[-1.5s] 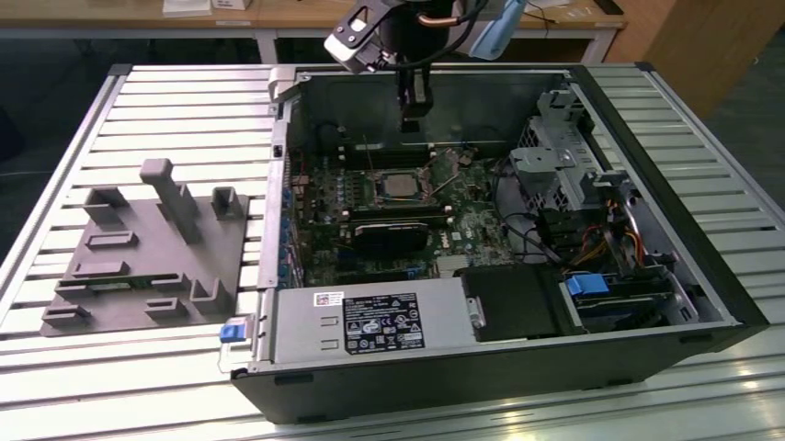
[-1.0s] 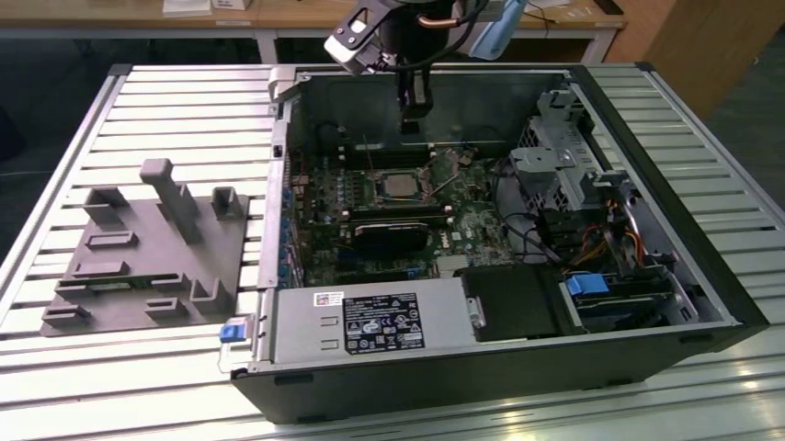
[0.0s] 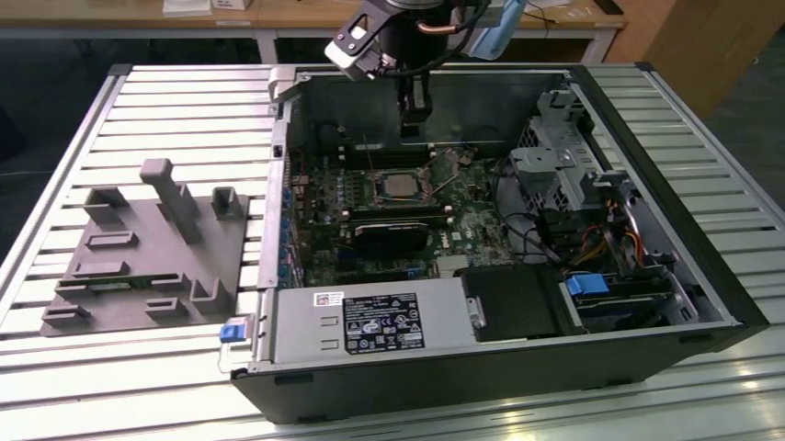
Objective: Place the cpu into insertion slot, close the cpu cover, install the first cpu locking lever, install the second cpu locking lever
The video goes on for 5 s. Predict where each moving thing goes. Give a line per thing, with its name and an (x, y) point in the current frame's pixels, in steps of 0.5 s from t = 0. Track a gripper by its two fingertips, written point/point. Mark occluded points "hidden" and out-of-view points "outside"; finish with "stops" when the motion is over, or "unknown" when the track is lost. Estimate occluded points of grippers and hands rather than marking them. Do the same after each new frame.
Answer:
gripper: (410, 135)/(410, 135) (411, 136)/(411, 136) (418, 137)/(418, 136) (421, 140)/(421, 140) (421, 143)/(421, 143) (428, 144)/(428, 144) (429, 145)/(429, 144) (430, 146)/(430, 146) (434, 150)/(434, 149) (441, 152)/(441, 152) (443, 154)/(443, 154)

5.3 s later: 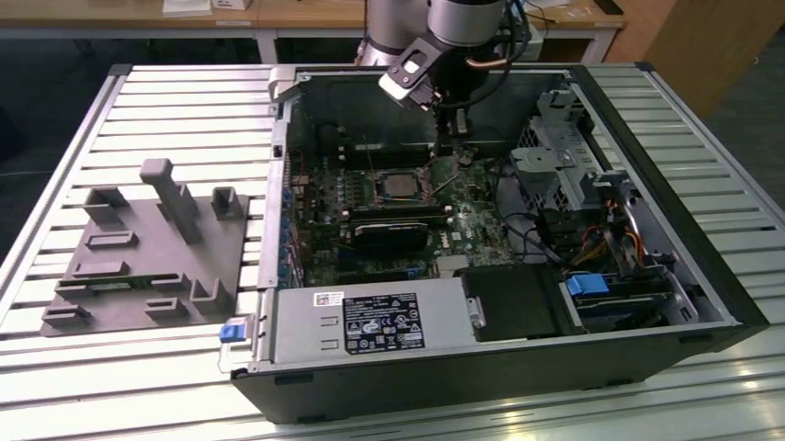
gripper: (445, 155)/(445, 154) (447, 155)/(447, 155) (450, 156)/(450, 156) (454, 156)/(454, 156) (459, 156)/(459, 156) (463, 155)/(463, 155) (465, 154)/(465, 154) (469, 155)/(468, 154) (470, 157)/(469, 156) stops

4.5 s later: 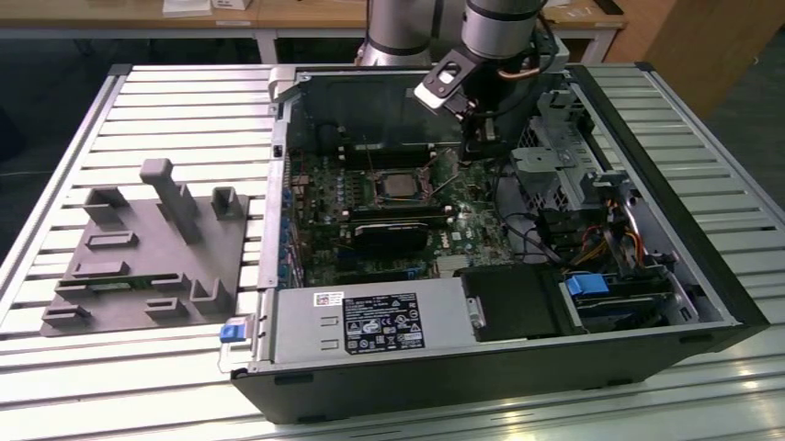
metal CPU locking lever: (444, 185) (443, 184) (440, 182) (437, 179) (434, 178) (431, 178) (427, 178) (425, 179) (423, 180) stops
gripper: (469, 159)/(469, 159) (465, 160)/(465, 160) (457, 161)/(457, 161) (451, 161)/(451, 161) (445, 162)/(445, 162) (438, 163)/(438, 163) (431, 164)/(431, 163) (426, 166)/(426, 166) (421, 168)/(421, 167) (415, 170)/(415, 170) (412, 173)/(412, 172)

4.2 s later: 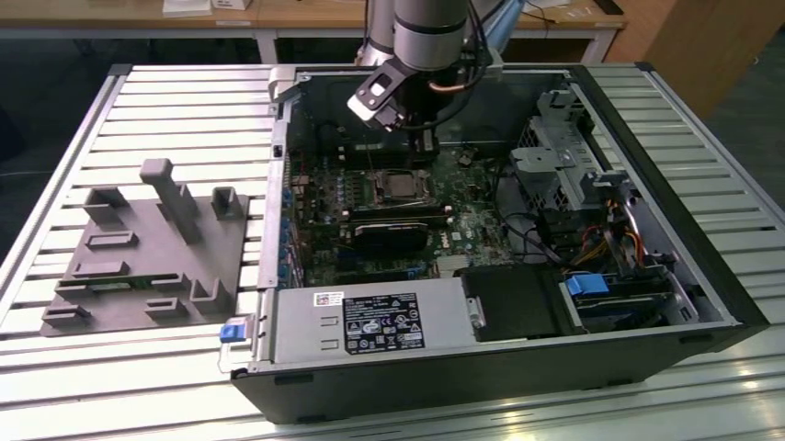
metal CPU locking lever: (422, 180) (420, 181) (417, 183) (415, 184) (413, 186) (411, 188) (409, 189) stops
gripper: (418, 168)/(418, 168) (414, 171)/(414, 171) (408, 173)/(408, 173) (403, 175)/(403, 175) (398, 177)/(398, 176) (395, 179)/(395, 178) stops

